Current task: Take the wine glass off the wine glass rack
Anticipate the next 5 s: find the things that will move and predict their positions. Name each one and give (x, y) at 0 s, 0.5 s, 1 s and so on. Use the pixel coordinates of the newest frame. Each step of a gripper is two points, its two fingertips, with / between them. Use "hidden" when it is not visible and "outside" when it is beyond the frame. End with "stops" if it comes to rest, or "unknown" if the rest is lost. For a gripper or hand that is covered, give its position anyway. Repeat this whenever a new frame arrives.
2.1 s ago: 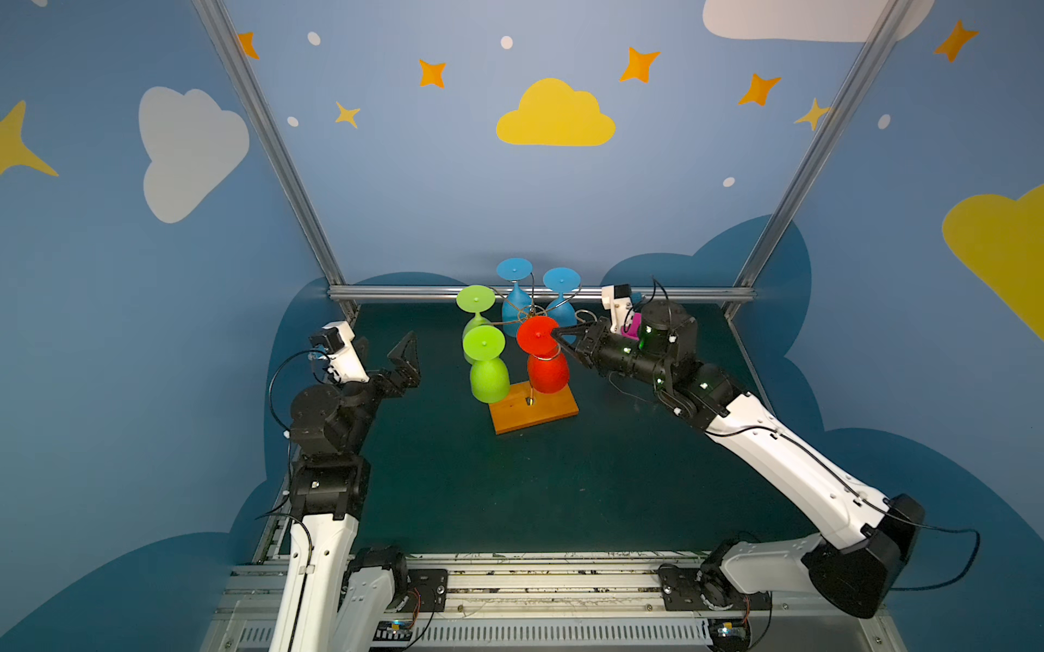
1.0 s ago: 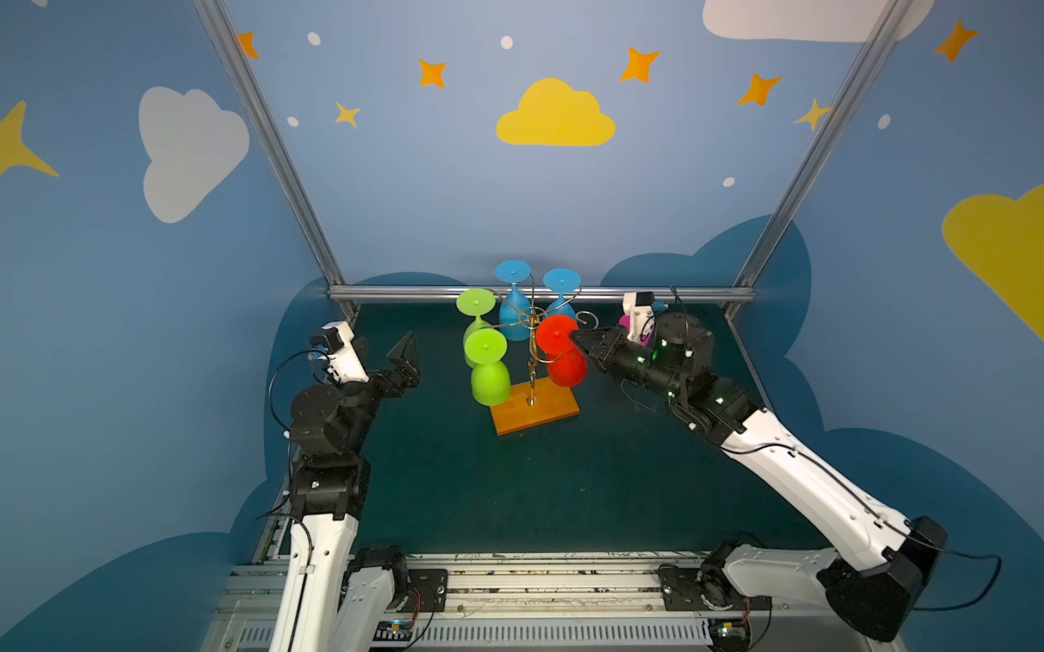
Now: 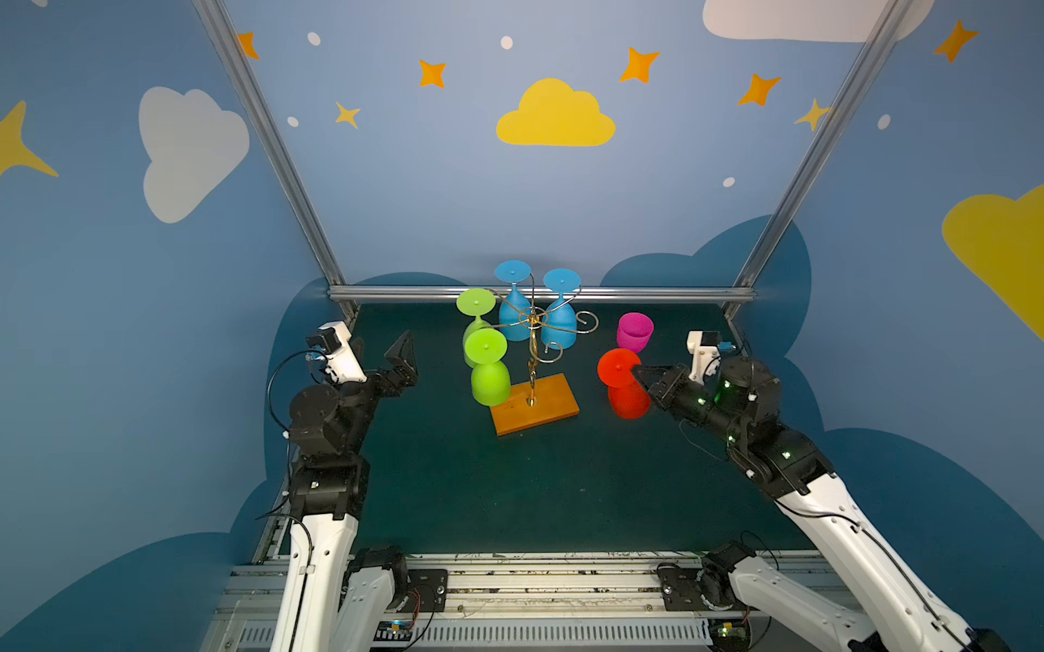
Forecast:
red wine glass: (623, 383) (664, 331) (631, 272) (584, 271) (579, 274) (574, 278) (572, 274) (571, 269) stops
left gripper: (408, 331)/(411, 334) (424, 302)/(429, 305) (493, 284)/(498, 295) (542, 274)/(546, 289) (552, 277)/(555, 287) (562, 280)/(564, 286) (564, 273)/(566, 276) (564, 265)/(566, 269) (562, 262)/(564, 267) (558, 256)/(559, 261) (555, 249)/(558, 259)
right gripper: (631, 367)/(631, 372) (672, 323)/(670, 328) (638, 277)/(638, 282) (595, 280)/(594, 285) (598, 279)/(590, 291) (601, 277)/(586, 297) (612, 275)/(584, 309) (608, 266)/(577, 314) (595, 247)/(570, 302) (586, 238)/(564, 292) (590, 256)/(559, 287)

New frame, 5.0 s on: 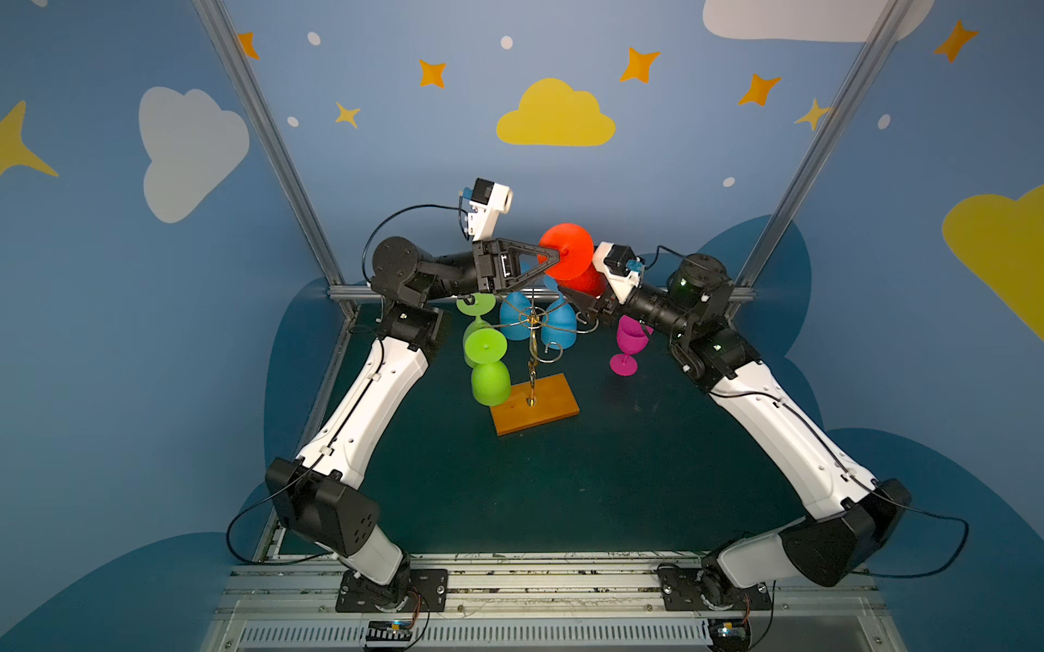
red wine glass: (573, 261) (596, 269) (612, 284) (601, 297) (590, 301) (590, 300) (590, 298) (587, 296) (586, 294) (600, 286) (660, 291)
left gripper: (555, 249)/(558, 259) (540, 243)/(557, 263) (536, 239)/(561, 270) (549, 245)/(569, 280) (556, 253)/(570, 282) (547, 256)/(555, 272) (537, 259)/(541, 263) (530, 259)/(533, 263) (531, 260)/(534, 263) (521, 256)/(540, 268) (480, 253)/(519, 271)
right gripper: (590, 256)/(559, 287) (609, 277)/(583, 300) (623, 301)/(599, 319) (616, 312)/(590, 330) (611, 312)/(584, 331) (630, 301)/(602, 321) (650, 289)/(619, 312) (658, 289)/(635, 301) (637, 291)/(622, 302) (637, 290)/(629, 298) (694, 299)/(688, 303)

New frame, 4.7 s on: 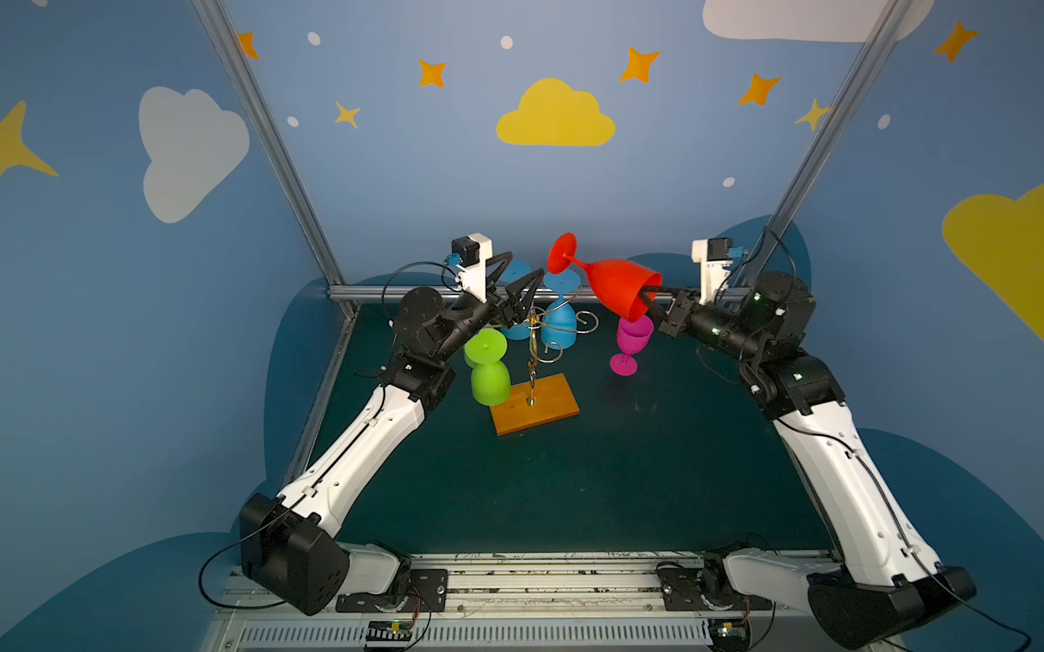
red wine glass: (612, 280) (684, 316) (695, 379) (683, 388) (680, 364) (673, 351) stops
left gripper: (512, 253)/(543, 271) (458, 264)/(490, 278) (427, 302)/(432, 303) (419, 316)/(424, 318) (412, 316)/(417, 318) (409, 316)/(414, 318) (409, 316)/(414, 318) (409, 316)/(414, 318) (411, 316)/(416, 318) (421, 317)/(424, 321) (438, 328)/(441, 333)
right gripper: (644, 287)/(639, 293) (716, 323)/(710, 328) (718, 380)/(715, 390) (698, 377)/(696, 387) (690, 352)/(688, 361) (683, 336)/(682, 344) (680, 336)/(679, 344) (680, 332)/(681, 342) (686, 321)/(688, 334) (687, 320)/(688, 329) (676, 327)/(676, 336)

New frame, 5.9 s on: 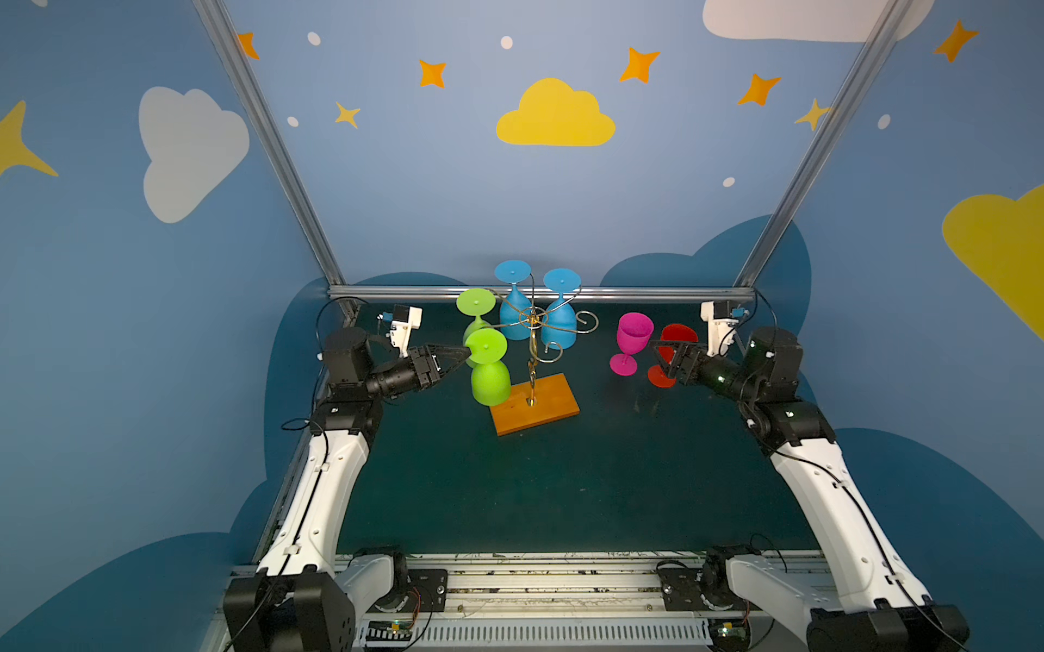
green wine glass: (488, 367) (488, 367) (488, 367) (485, 367) (481, 354) (483, 350) (483, 349) (487, 343) (495, 339) (505, 347) (497, 362)
left gripper: (468, 347)/(470, 354) (476, 344)/(478, 350) (478, 344)/(478, 349) (476, 342)/(476, 347) (471, 342)/(471, 347) (470, 337)/(471, 342) (470, 334)/(470, 339) (473, 326)/(474, 331) (481, 321)/(482, 326) (491, 329)/(491, 334) (482, 346)/(483, 351)

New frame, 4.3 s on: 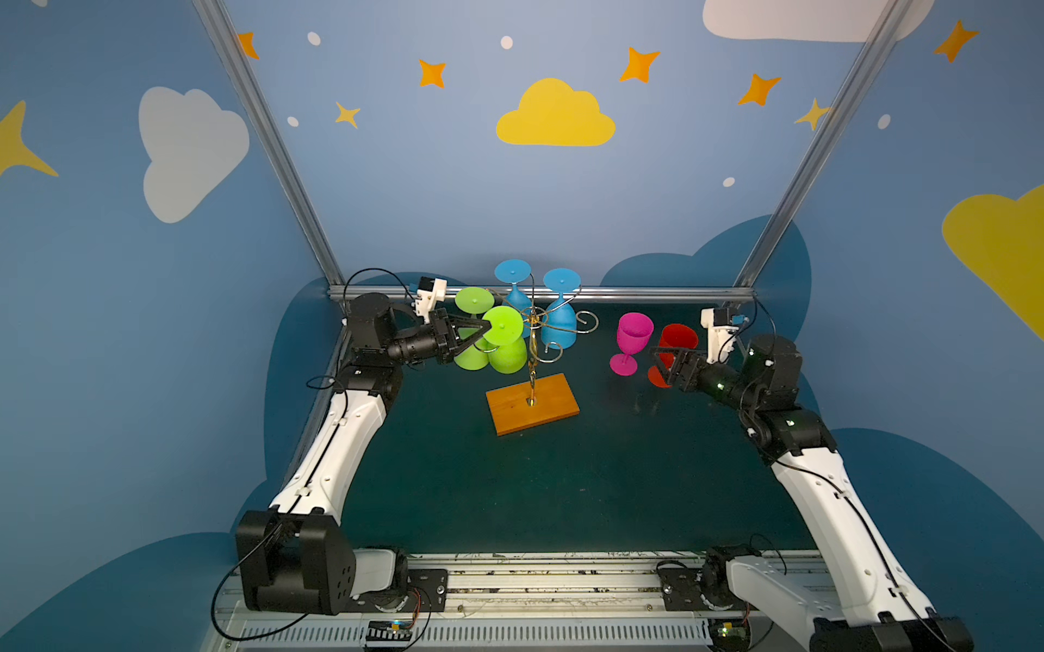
green wine glass: (504, 339) (505, 358) (470, 362) (427, 335) (422, 287) (482, 257) (531, 250) (568, 263) (574, 265) (577, 267) (605, 275)
left gripper: (491, 321)/(491, 326) (491, 341)/(491, 346) (456, 348)/(457, 353) (413, 324)/(416, 329) (404, 276)/(406, 281) (459, 241)/(461, 246) (505, 230)/(507, 235) (544, 241)/(545, 245) (551, 243)/(552, 248) stops
right gripper: (656, 347)/(654, 354) (656, 347)/(654, 354) (656, 349)/(653, 356) (657, 348)/(653, 354) (660, 334)/(653, 343) (664, 309)/(645, 326) (645, 284)/(621, 314) (608, 259)/(582, 307) (598, 262)/(567, 298) (595, 270)/(561, 295) (618, 289)/(587, 307)

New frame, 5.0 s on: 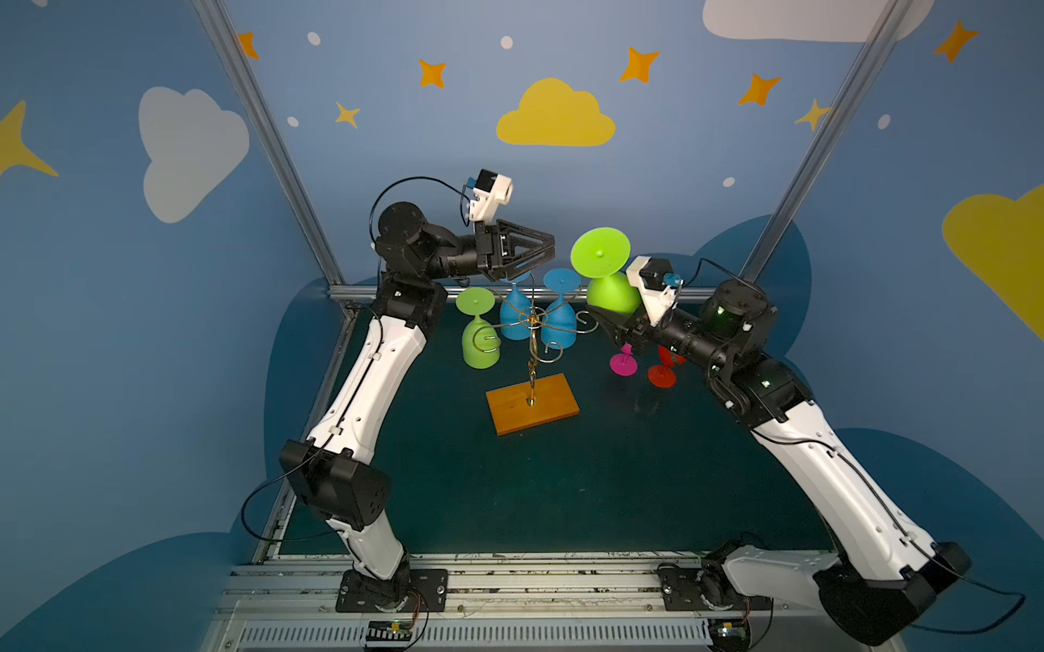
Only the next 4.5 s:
green wine glass: (607, 275) (613, 283) (619, 291) (615, 298) (607, 305) (605, 310) (604, 308) stops
left gripper: (555, 236)/(555, 253) (560, 242)/(565, 263) (565, 247)/(576, 274) (569, 252)/(580, 276) (572, 257)/(577, 271) (567, 263)/(569, 269) (553, 266)/(556, 271) (551, 266)/(553, 271) (551, 266)/(553, 271) (540, 261)/(555, 269)
right gripper: (620, 290)/(589, 308) (625, 299)/(596, 316) (630, 307)/(603, 324) (627, 313)/(600, 330) (622, 316)/(591, 334) (628, 317)/(593, 333) (663, 312)/(633, 330) (665, 308)/(642, 323) (646, 310)/(635, 316) (638, 305)/(631, 311)

